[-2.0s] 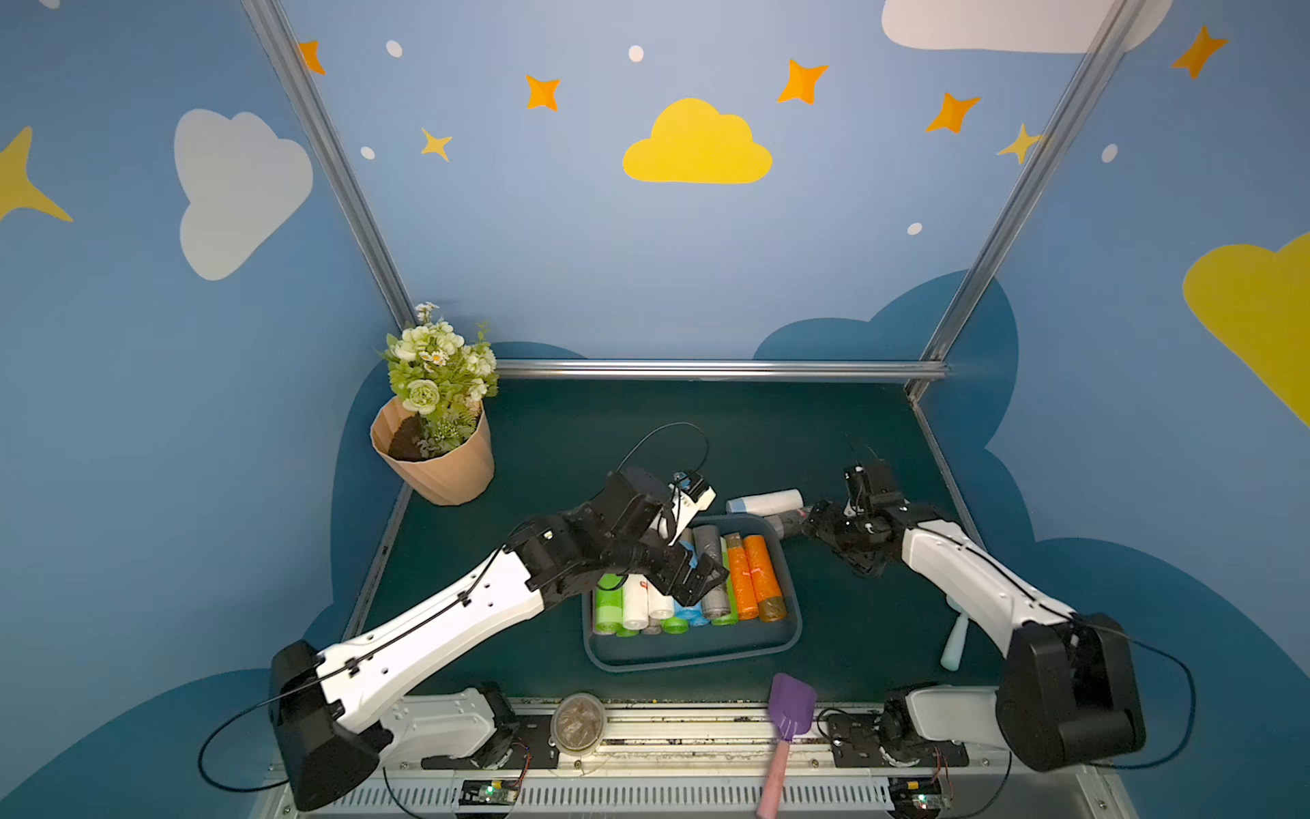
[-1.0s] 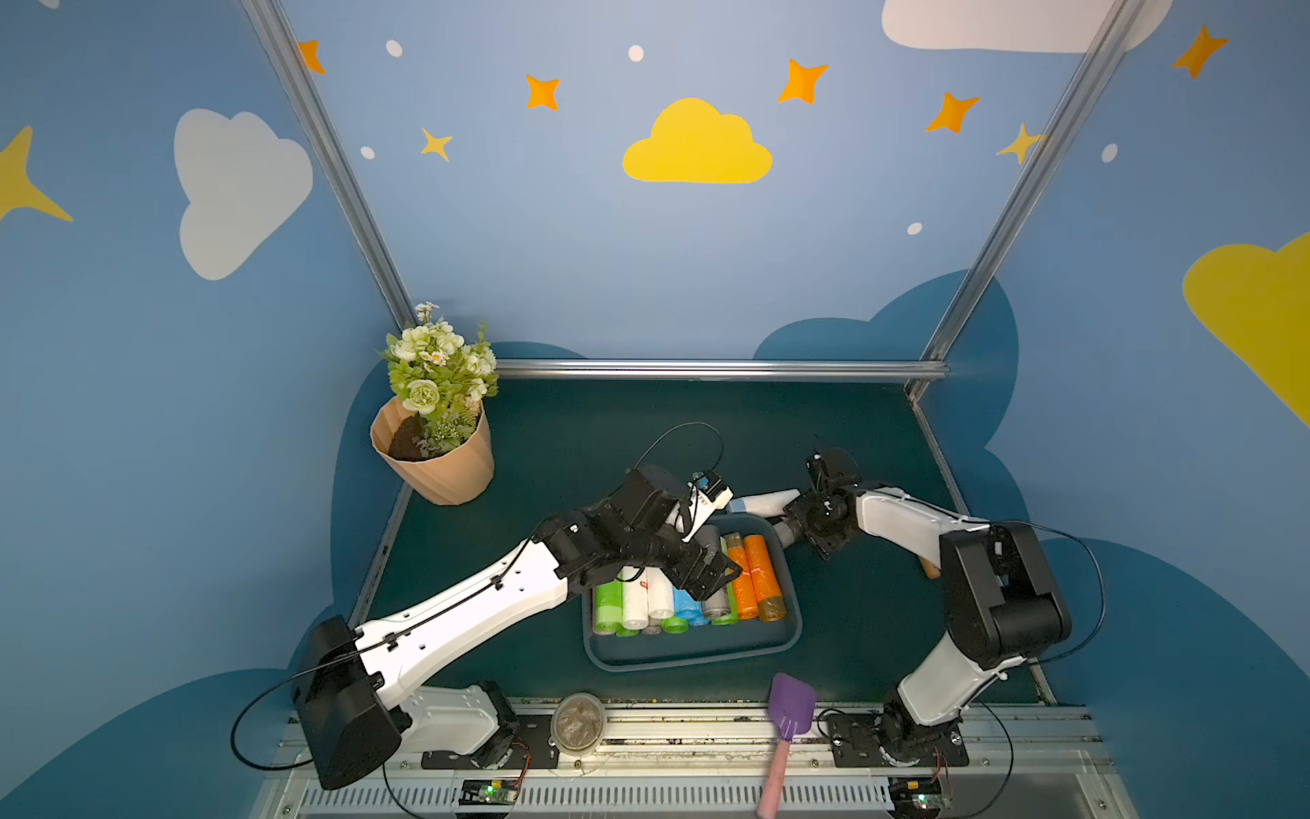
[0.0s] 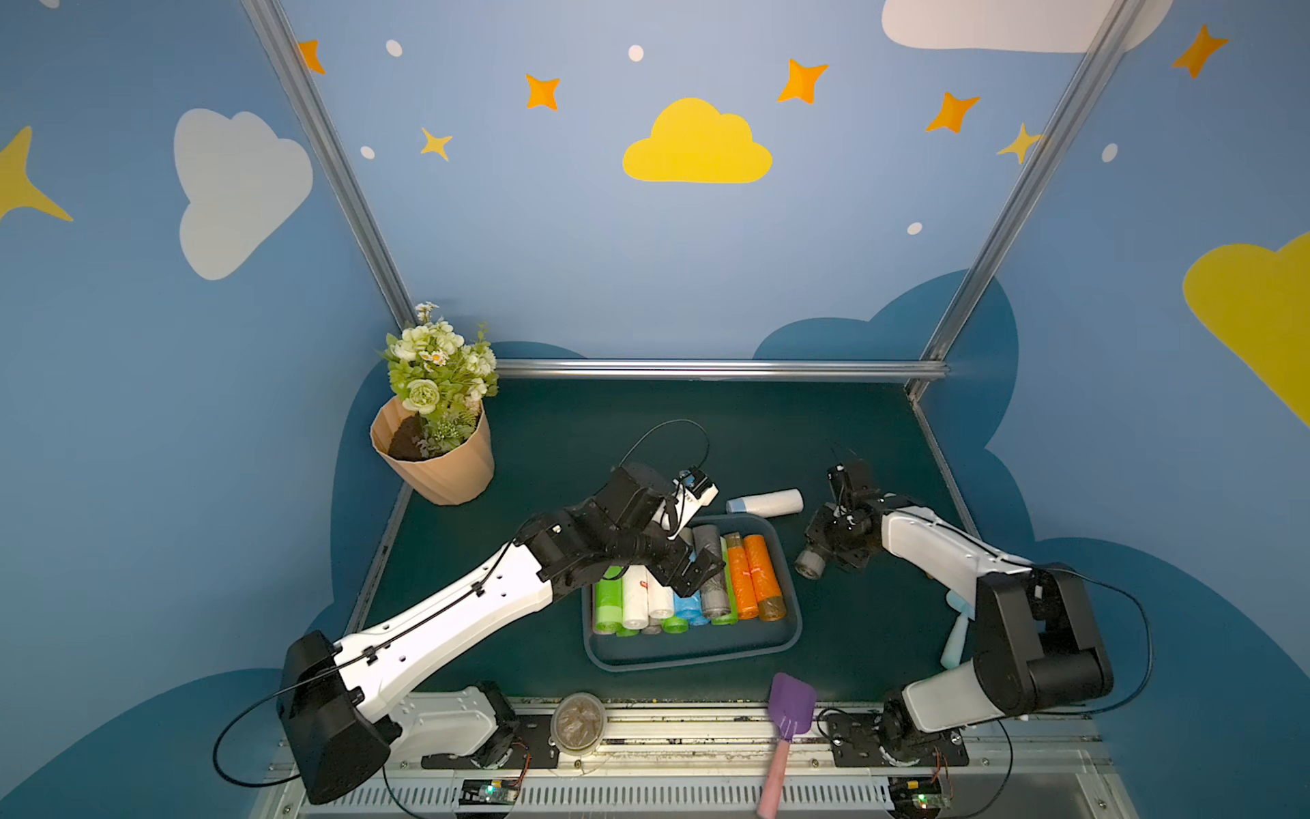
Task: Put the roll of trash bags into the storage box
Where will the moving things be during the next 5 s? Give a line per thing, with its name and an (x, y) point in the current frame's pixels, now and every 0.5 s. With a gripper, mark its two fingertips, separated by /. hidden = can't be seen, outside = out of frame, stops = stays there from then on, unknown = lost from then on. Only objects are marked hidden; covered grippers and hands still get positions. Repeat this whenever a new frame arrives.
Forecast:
grey trash bag roll: (817, 549) (833, 545) (784, 543) (763, 559) (752, 564) (744, 567) stops
robot's left gripper: (686, 522)/(722, 566) (674, 519)/(707, 566) (677, 526)/(706, 575) stops
robot's right gripper: (811, 539)/(824, 547) (823, 546)/(836, 549) (777, 543)/(789, 543) (752, 562)/(764, 562) (741, 570)/(752, 570) (731, 574)/(742, 574) (728, 575)/(740, 575) (725, 576)/(741, 576) (725, 573)/(745, 572) (727, 560)/(752, 559) (731, 551)/(757, 549)

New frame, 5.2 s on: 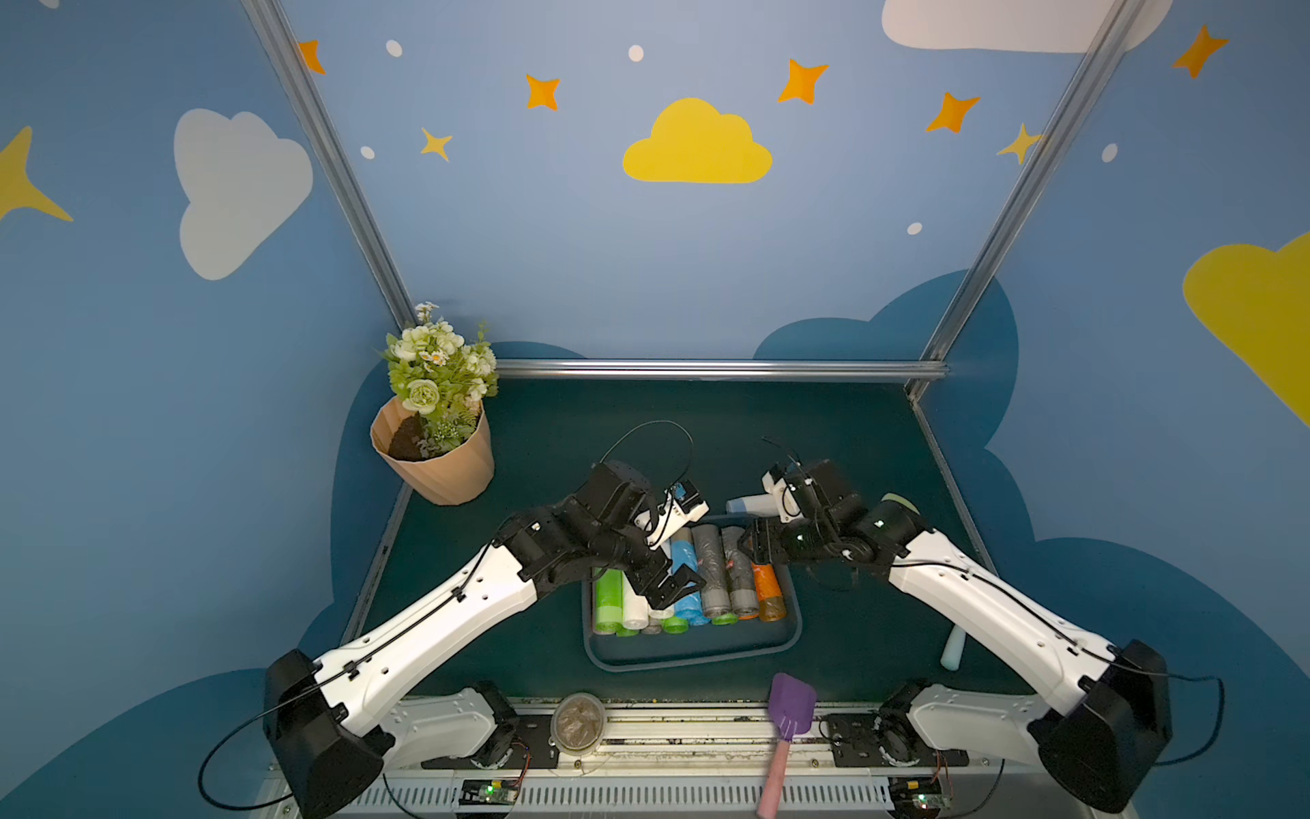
white trash bag roll with blue end: (766, 504) (766, 504) (766, 504) (766, 504) (766, 504) (764, 503) (763, 497) (770, 474) (786, 454) (785, 494) (784, 534)
robot's left gripper: (676, 532)/(702, 583) (676, 530)/(703, 581) (676, 529)/(703, 580) (673, 525)/(701, 575) (674, 525)/(701, 575) (673, 523)/(700, 572) (674, 522)/(701, 571) (673, 520)/(701, 569) (663, 508)/(695, 556) (655, 499)/(690, 547) (656, 496)/(691, 544)
robot's right gripper: (740, 542)/(770, 542) (801, 488)/(837, 486) (803, 464)/(825, 439) (801, 516)/(798, 483) (778, 514)/(772, 485) (770, 516)/(765, 490) (763, 509)/(762, 499) (769, 484)/(771, 476) (784, 448)/(790, 444) (771, 477)/(778, 473) (778, 538)/(786, 537)

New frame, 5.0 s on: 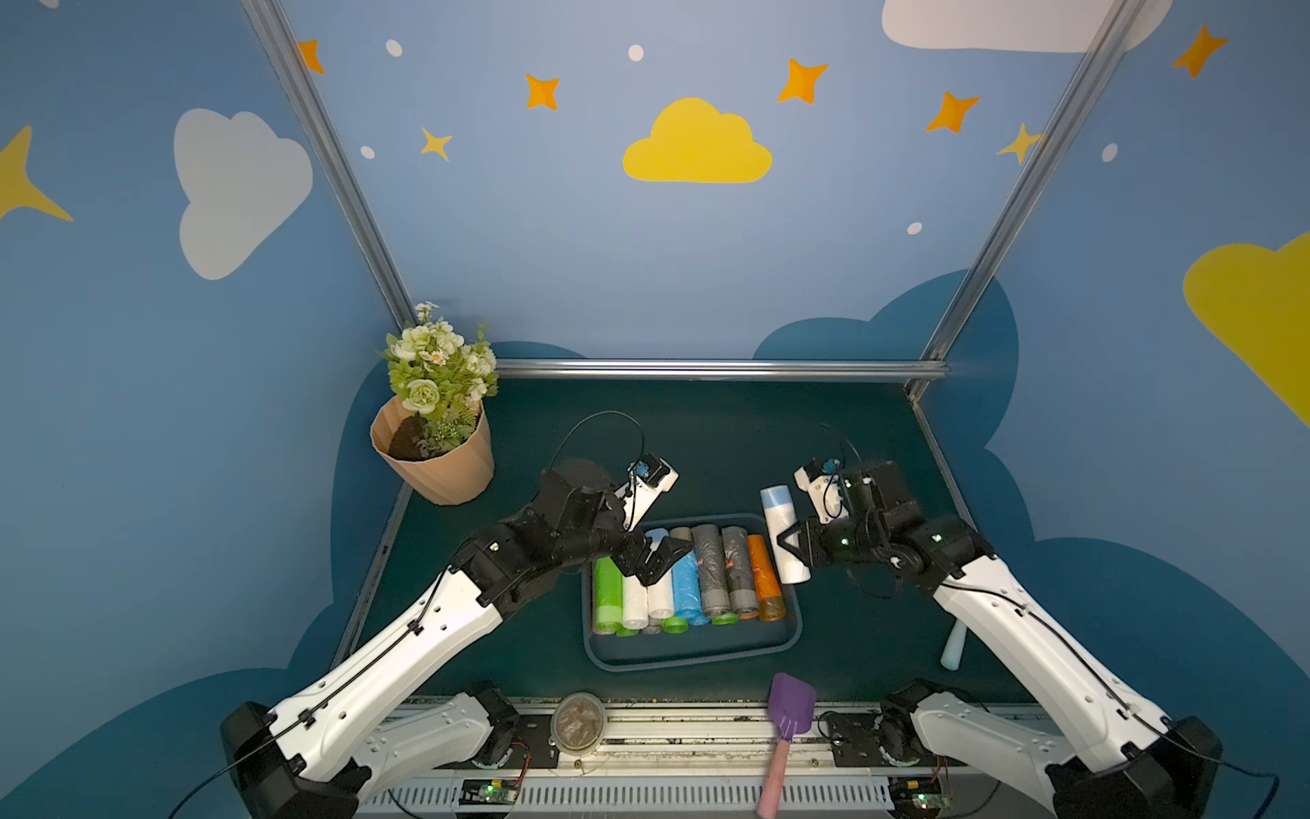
white trash bag roll with blue end: (784, 534) (778, 552) (772, 569) stops
robot's left gripper: (656, 496)/(691, 544) (660, 500)/(694, 548) (682, 535)/(709, 588) (685, 539)/(711, 593) (684, 542)/(710, 596) (684, 542)/(709, 596) (654, 509)/(693, 552) (548, 561)/(579, 561) (571, 579)/(592, 577) (584, 584)/(592, 583) (589, 580)/(590, 580)
robot's right gripper: (778, 538)/(786, 537) (774, 572)/(781, 572) (765, 573)/(773, 574) (760, 571)/(769, 571) (759, 572)/(771, 572) (758, 570)/(772, 570) (752, 555)/(764, 555) (772, 563)/(786, 562) (779, 580)/(793, 579) stops

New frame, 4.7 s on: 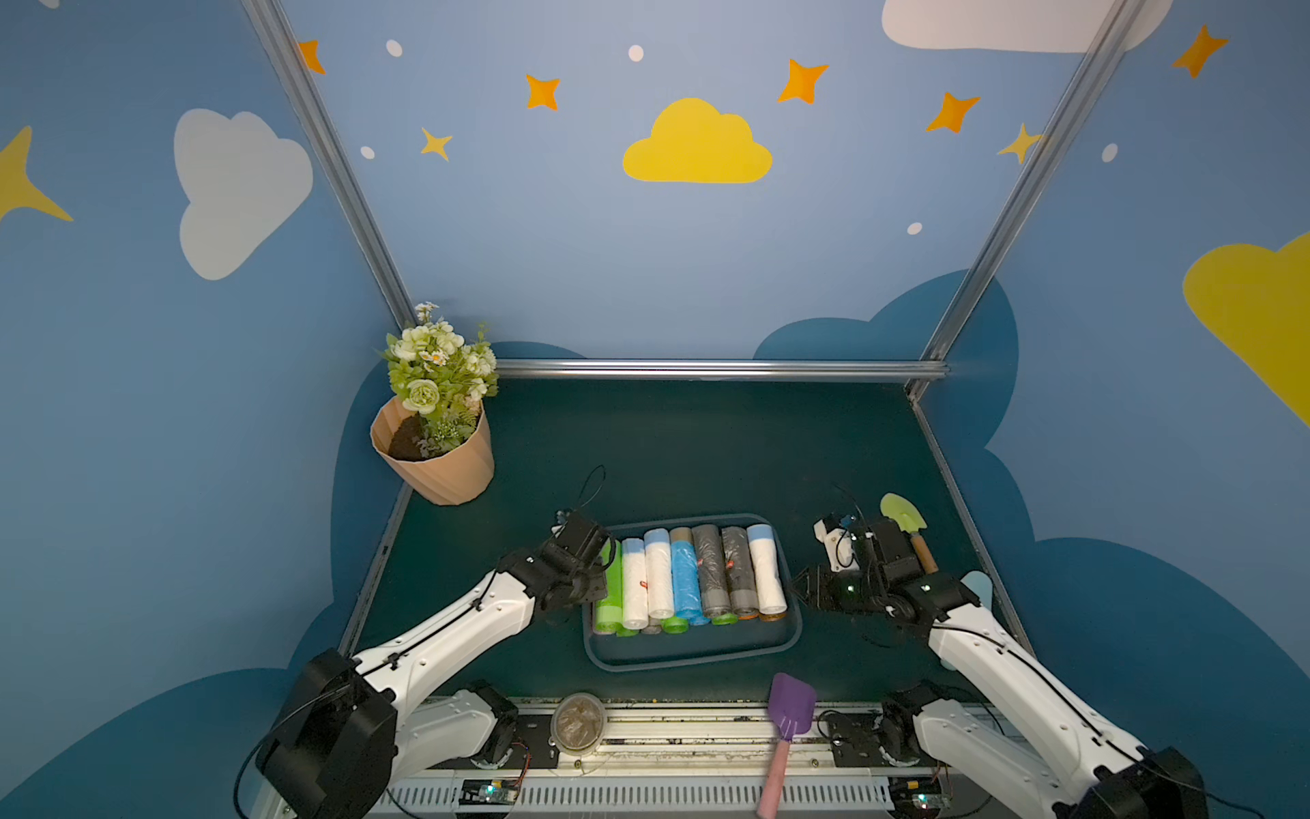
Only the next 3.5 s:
dark blue storage box: (692, 594) (692, 590) (694, 567) stops
robot's left gripper: (588, 581)/(591, 581) (589, 578)/(590, 577) (596, 546)/(598, 546) (581, 525)/(605, 524) (495, 535)/(552, 521) (459, 555)/(512, 536) (478, 523)/(529, 511) (488, 497)/(536, 489)
robot's right gripper: (790, 585)/(803, 587) (783, 583)/(789, 584) (784, 565)/(785, 566) (793, 551)/(801, 553) (819, 538)/(857, 555) (840, 509)/(880, 518) (827, 509)/(871, 508) (824, 495)/(867, 494)

